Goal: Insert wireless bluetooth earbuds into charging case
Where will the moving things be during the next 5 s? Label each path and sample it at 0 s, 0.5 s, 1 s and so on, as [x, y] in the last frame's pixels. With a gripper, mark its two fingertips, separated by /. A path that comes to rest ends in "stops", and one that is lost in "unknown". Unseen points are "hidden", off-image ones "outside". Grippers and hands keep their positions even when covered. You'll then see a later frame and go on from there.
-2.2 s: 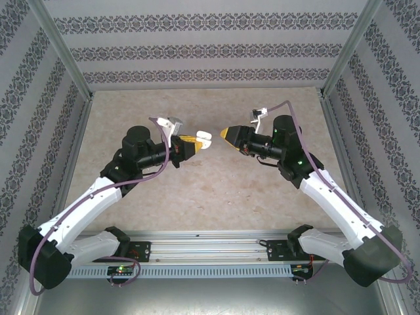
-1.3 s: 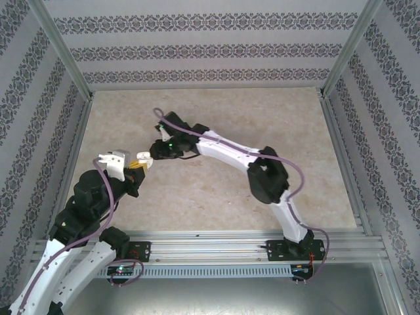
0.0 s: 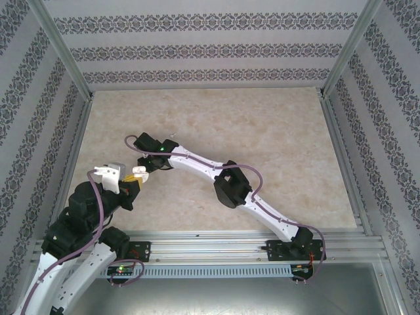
white charging case: [140, 174] [152, 174] [163, 174] [172, 169] stops
robot's left gripper: [136, 179]/[136, 179] [139, 180]/[139, 180] [157, 178]/[157, 178] [168, 171]/[168, 171] stops
robot's right gripper: [143, 166]/[149, 163] [150, 165]/[151, 164] [195, 170]/[197, 169] [202, 174]/[209, 174] [198, 168]/[205, 167] [198, 173]/[205, 171] [199, 174]/[206, 172] [200, 173]/[206, 171] [202, 174]/[207, 172] stops

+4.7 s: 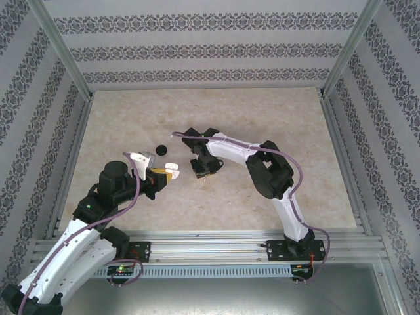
white charging case: [172, 171] [171, 171] [171, 172] [170, 174] [169, 175] [169, 176] [169, 176] [169, 176] [169, 177] [170, 178] [175, 181]
white earbud: [205, 179] [203, 180] [203, 180] [200, 180] [200, 180] [199, 180] [198, 180] [198, 180] [198, 180] [198, 179] [198, 174]
robot's left gripper: [167, 173]/[167, 173] [166, 173]/[166, 173] [166, 174]/[166, 174] [166, 176]/[166, 176] [164, 178]/[164, 178] [165, 179]/[165, 179] [165, 179]/[165, 179] [165, 179]/[165, 179] [165, 179]/[165, 179] [165, 179]/[165, 179] [171, 184]/[171, 184]
robot's right gripper: [201, 175]/[206, 173] [201, 176]/[206, 175] [200, 173]/[209, 171] [196, 177]/[205, 178] [193, 175]/[201, 176] [192, 176]/[200, 174] [194, 176]/[202, 174] [194, 177]/[201, 174] [195, 177]/[200, 175] [196, 177]/[200, 175] [198, 165]/[201, 164]

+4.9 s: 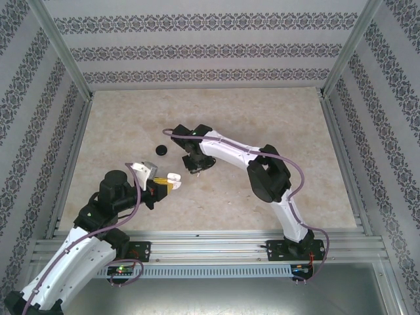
white charging case: [173, 181] [181, 180] [185, 174] [185, 171] [184, 171] hidden hidden hidden hidden hidden [167, 161]
white earbud: [198, 174] hidden hidden hidden hidden hidden hidden hidden hidden hidden [167, 160]
robot's left gripper: [169, 183]/[169, 183] [176, 182]/[176, 182] [181, 174]/[181, 174] [179, 172]/[179, 172] [178, 171]/[178, 171] [178, 171]/[178, 171] [178, 171]/[178, 171] [177, 169]/[177, 169] [175, 167]/[175, 167] [168, 165]/[168, 165] [163, 164]/[163, 164]
robot's right gripper: [197, 169]/[200, 168] [195, 154]/[198, 152] [192, 152]/[195, 149] [185, 156]/[188, 153] [181, 160]/[184, 158] [180, 163]/[182, 161] [177, 165]/[181, 160] [173, 168]/[180, 160] [185, 138]/[195, 133] [182, 133]/[192, 131] [173, 131]/[181, 131]

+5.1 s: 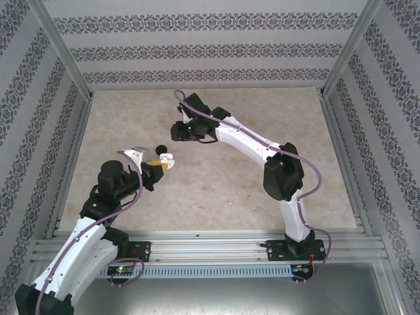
white charging case: [167, 161] [165, 154] [171, 136] [172, 133] [172, 129] [171, 131] [171, 131] [169, 131] [165, 139] [160, 147] [156, 153]
white earbud: [166, 159] [165, 154] [173, 136] [173, 133] [173, 130] [173, 131] [172, 132] [171, 132] [166, 139] [162, 146] [158, 152]
robot's left gripper: [162, 163]/[162, 163] [161, 157]/[161, 157] [166, 139]/[166, 139] [168, 134]/[168, 134] [167, 130]/[168, 131] [168, 130]/[169, 132] [169, 131]/[170, 132] [168, 131]/[168, 132] [152, 145]/[153, 146] [153, 152]/[154, 153] [155, 155]/[156, 156]
robot's right gripper: [175, 133]/[183, 132] [184, 133]/[191, 133] [180, 134]/[186, 133] [177, 133]/[179, 133] [176, 130]/[177, 130] [176, 132]/[176, 131] [175, 132]/[176, 132] [174, 132]/[177, 132] [183, 125]/[193, 126] [167, 126]/[176, 124] [160, 127]/[170, 124]

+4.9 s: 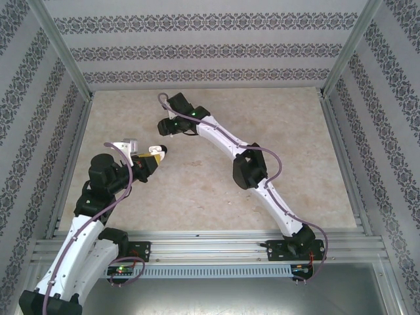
white earbud: [172, 136] hidden [172, 136] hidden hidden hidden hidden hidden [208, 174] [208, 174] hidden
robot's right gripper: [162, 127]/[171, 125] [162, 126]/[172, 126] [165, 128]/[174, 128] [169, 136]/[175, 135] [171, 136]/[175, 135] [177, 139]/[177, 138] [199, 162]/[200, 162] [206, 174]/[212, 173] [199, 161]/[207, 160] [203, 171]/[211, 169] [205, 172]/[210, 171]

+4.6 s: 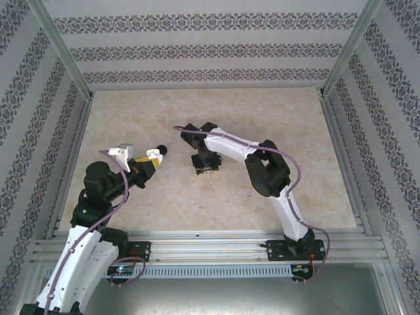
white charging case: [154, 156] [158, 155] [162, 154] [165, 152] [171, 143] [178, 139] [180, 140] stops
white earbud: [156, 156] [159, 154] [162, 153] [165, 152] [170, 142] [175, 139] [177, 139] stops
white earbud: [208, 174] hidden hidden hidden hidden [184, 134] [183, 135] [183, 138] hidden hidden [185, 141]
robot's left gripper: [153, 159]/[154, 159] [154, 160]/[155, 160] [160, 162]/[161, 163] [164, 153]/[164, 154] [169, 142]/[169, 143] [177, 140]/[178, 142] stops
robot's right gripper: [203, 171]/[211, 169] [205, 172]/[210, 171] [208, 171]/[210, 171] [209, 140]/[210, 140] [193, 131]/[194, 131] [188, 130]/[189, 130] [184, 129]/[185, 129] [183, 132]/[184, 132] [181, 136]/[185, 136] [182, 137]/[190, 137] [192, 132]/[201, 132]

